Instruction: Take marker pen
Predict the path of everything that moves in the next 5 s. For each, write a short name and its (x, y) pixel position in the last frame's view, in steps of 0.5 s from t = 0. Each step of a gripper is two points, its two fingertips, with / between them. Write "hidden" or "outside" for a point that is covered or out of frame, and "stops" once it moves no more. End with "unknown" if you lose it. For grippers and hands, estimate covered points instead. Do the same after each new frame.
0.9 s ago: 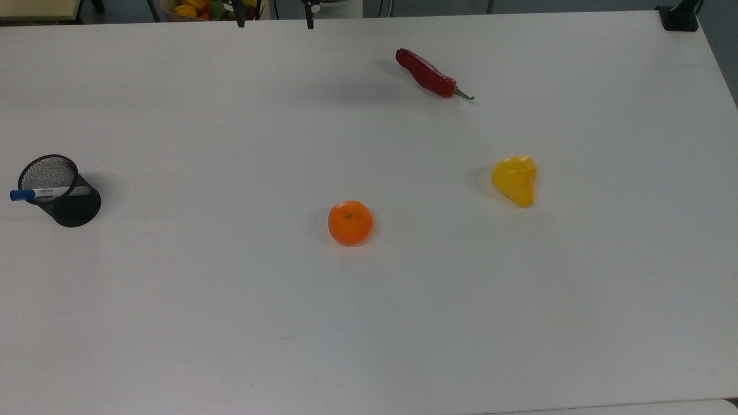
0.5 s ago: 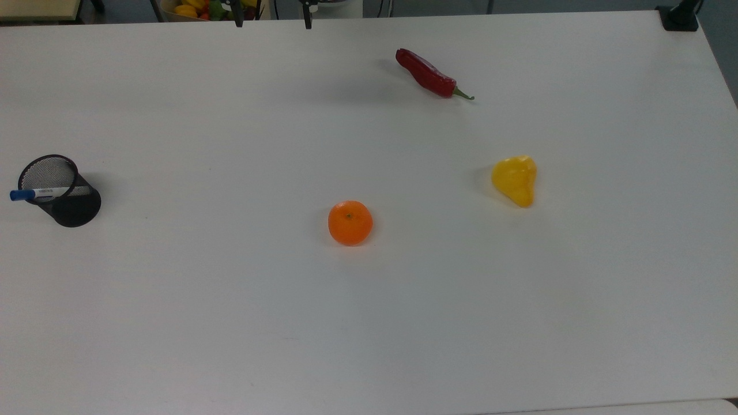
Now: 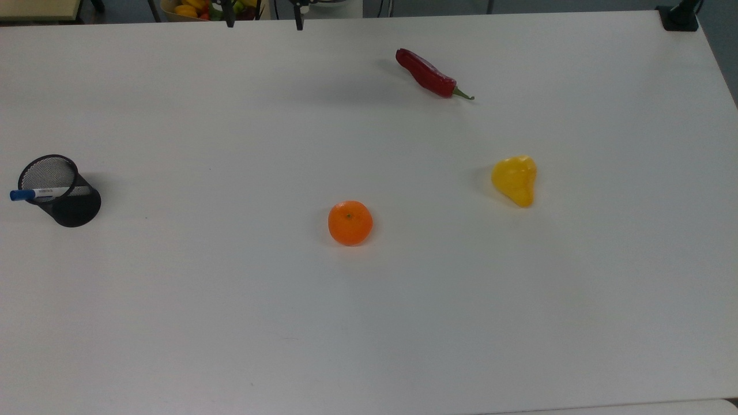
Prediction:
white marker pen with blue cap: (50, 193) (50, 193) (50, 193) (50, 193) (50, 193) (50, 193) (49, 191) (45, 188) (35, 186) (7, 148) (21, 93)
gripper: (233, 26)/(295, 28) (142, 42)/(203, 52) (68, 88)/(123, 107) (26, 118)/(74, 142) (11, 153)/(54, 181) (10, 175)/(46, 199) (13, 189)/(32, 202) (17, 194)/(25, 199) (13, 193)/(20, 198) outside outside

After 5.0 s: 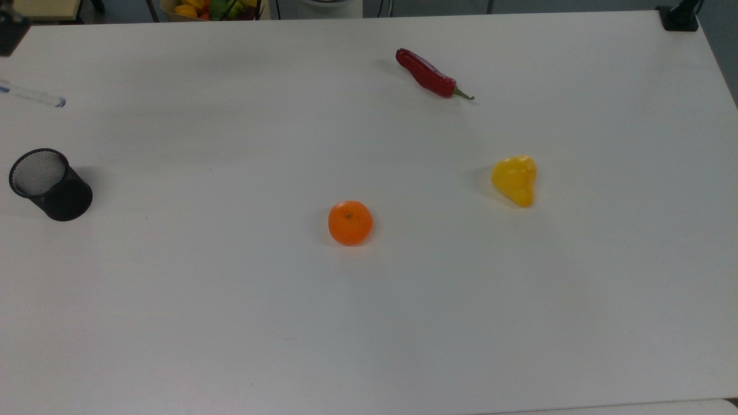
white marker pen with blue cap: (21, 92) (128, 41) (250, 35) (302, 70) (333, 110) (342, 136) (358, 149) (364, 152) (360, 151) (365, 152) (367, 152)
gripper: outside (98, 37)/(108, 40) (236, 51)/(246, 52) (307, 89)/(317, 89) (338, 142)/(347, 142) (343, 168)/(352, 168) (336, 171)/(362, 170) (323, 168)/(371, 166) (314, 162)/(365, 161) (275, 69)/(332, 70) outside

